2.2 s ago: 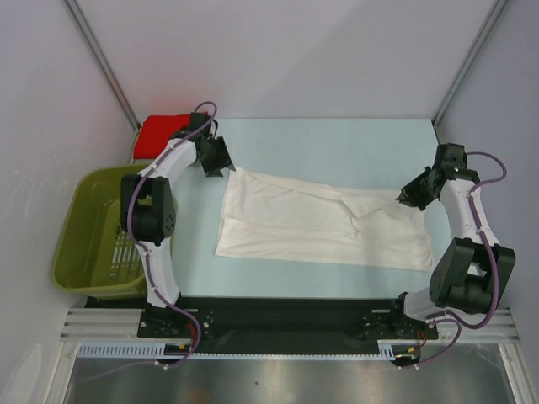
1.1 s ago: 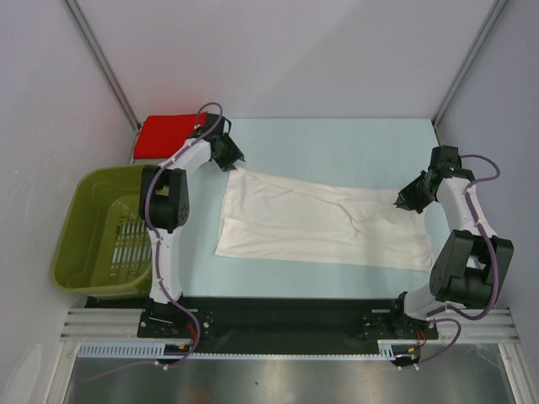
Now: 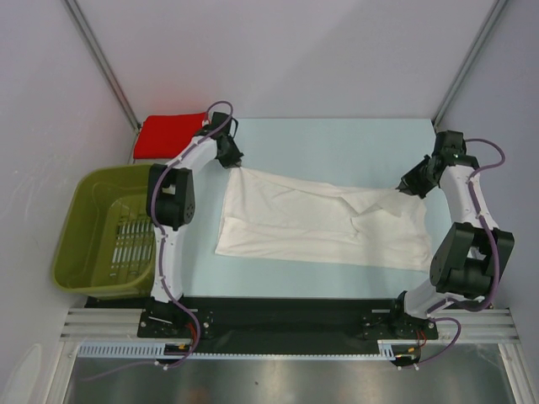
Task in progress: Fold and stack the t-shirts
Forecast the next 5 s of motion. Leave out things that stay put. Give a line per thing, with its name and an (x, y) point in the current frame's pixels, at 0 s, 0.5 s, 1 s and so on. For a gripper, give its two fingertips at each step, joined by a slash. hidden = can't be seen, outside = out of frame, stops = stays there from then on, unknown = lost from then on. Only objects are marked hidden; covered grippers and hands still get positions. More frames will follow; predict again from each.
robot's left gripper: (240, 165)/(240, 165) (240, 167)/(240, 167) (231, 186)/(231, 186) (231, 200)/(231, 200) (235, 209)/(235, 209) (233, 209)/(233, 209) (230, 210)/(232, 210) (233, 194)/(241, 192) (238, 207)/(247, 205) (248, 205)/(257, 204) (250, 206)/(259, 205)
robot's right gripper: (399, 190)/(399, 190) (406, 194)/(406, 194) (410, 207)/(410, 207) (417, 213)/(417, 213) (415, 221)/(415, 221) (414, 223)/(414, 223) (412, 230)/(412, 230) (410, 235)/(410, 235) (408, 238)/(408, 238) (404, 242)/(404, 242) (403, 241)/(403, 241)

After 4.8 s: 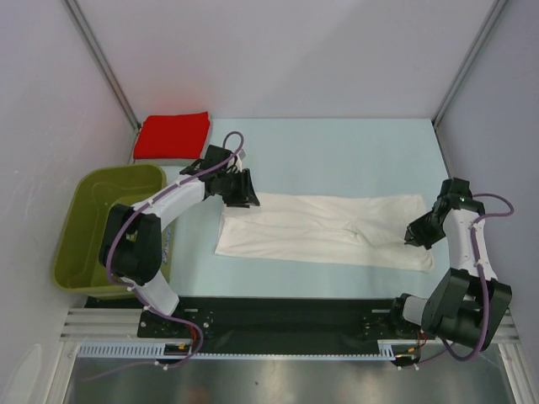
robot's left gripper: (250, 206)/(259, 204) (248, 206)/(257, 204) (247, 207)/(256, 206) (246, 213)/(255, 211) (248, 214)/(258, 212) (248, 212)/(257, 210) (245, 215)/(255, 213) (246, 215)/(255, 213) (247, 216)/(256, 214) (247, 222)/(256, 219) (257, 218)/(266, 216)
robot's right gripper: (406, 241)/(406, 241) (402, 248)/(402, 248) (406, 226)/(406, 226) (396, 196)/(412, 212) (373, 222)/(383, 230) (364, 223)/(375, 232) (362, 225)/(368, 229) (361, 231)/(361, 231) (357, 246)/(357, 246) (351, 249)/(355, 256) (394, 219)/(407, 237)

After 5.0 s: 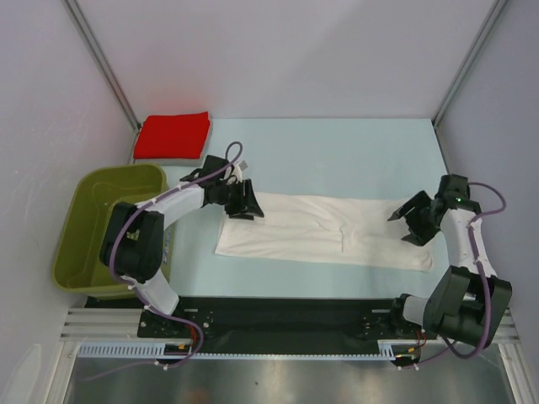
robot's left gripper: (254, 218)/(263, 216) (310, 238)/(319, 238) (328, 246)/(338, 245) (337, 249)/(348, 248) (342, 251)/(349, 250) (344, 250)/(350, 249) (344, 250)/(351, 249) (347, 250)/(349, 250) stops
robot's right gripper: (390, 220)/(403, 238) (417, 224)/(423, 233) (401, 230)/(415, 246) (395, 238)/(408, 255) (398, 247)/(407, 259) (402, 256)/(408, 263) (401, 254)/(405, 258) (400, 256)/(405, 261) (400, 256)/(404, 261) (399, 257)/(402, 261) (400, 261)/(401, 263)

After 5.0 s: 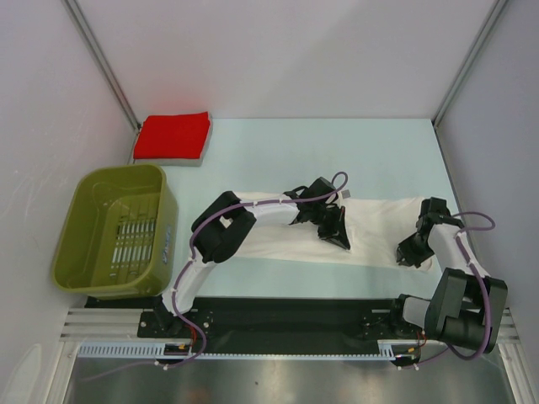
robot's left gripper: (350, 248)/(350, 248) (344, 250)/(344, 250) (344, 248)/(344, 248) (351, 238)/(351, 238) (351, 229)/(351, 229) (347, 223)/(348, 222) (329, 215)/(337, 213) (362, 234)/(366, 234) (352, 227)/(357, 226) (344, 226)/(350, 223) (299, 193)/(306, 191)
robot's right gripper: (400, 262)/(401, 263) (397, 268)/(398, 269) (396, 267)/(398, 269) (402, 241)/(403, 243) (405, 226)/(406, 228) (402, 220)/(406, 224) (409, 205)/(420, 215) (382, 221)/(384, 222) (383, 218)/(384, 219) (388, 214)/(394, 222) (398, 213)/(417, 236)

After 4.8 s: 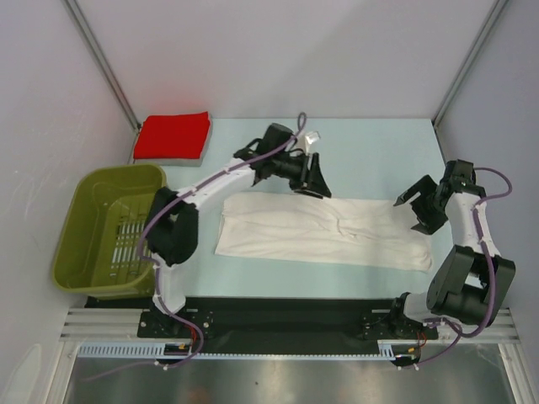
white t-shirt: (324, 231) (324, 231) (324, 231) (324, 218) (323, 205) (321, 201) (324, 200) (324, 210) (322, 219) (324, 217) (327, 212)
robot's left gripper: (323, 196)/(330, 195) (281, 219)/(288, 217) (263, 214)/(271, 211) (255, 211)/(264, 208) (236, 214)/(248, 211) (236, 199)/(252, 197) (239, 210)/(249, 209) (241, 245)/(241, 245) (257, 271)/(257, 271) (259, 272)/(259, 272) (275, 271)/(275, 271)
robot's right gripper: (396, 206)/(413, 227) (418, 208)/(428, 219) (416, 205)/(427, 215) (416, 196)/(416, 196) (385, 142)/(385, 142) (362, 133)/(370, 135) (400, 108)/(417, 118) (387, 142)/(406, 156) (395, 169)/(406, 181) (392, 161)/(394, 164) (373, 134)/(374, 136)

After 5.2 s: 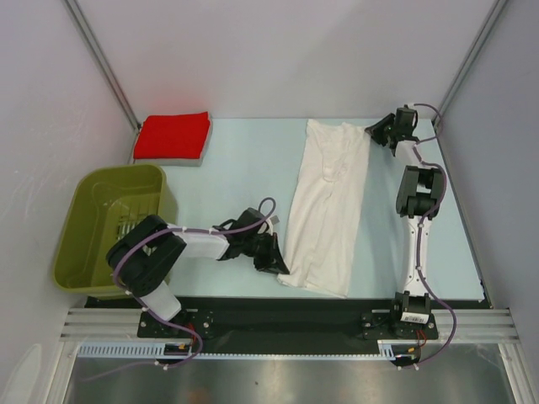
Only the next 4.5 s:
white t-shirt: (328, 209) (329, 209) (329, 210) (329, 210) (329, 210) (329, 210) (330, 210) (331, 209) (333, 202) (333, 184)
robot's left gripper: (289, 273)/(289, 273) (283, 275)/(296, 274) (275, 273)/(287, 274) (282, 275)/(291, 275) (284, 280)/(293, 279) (284, 283)/(294, 281) (283, 285)/(295, 282) (289, 289)/(295, 287) (304, 264)/(304, 264) (307, 194)/(307, 194)
robot's right gripper: (367, 130)/(368, 133) (365, 124)/(376, 138) (373, 159)/(394, 177) (351, 262)/(366, 271) (347, 283)/(362, 293) (350, 290)/(353, 292) (360, 285)/(360, 285) (362, 286)/(362, 286) (361, 267)/(361, 267) (371, 201)/(371, 201)

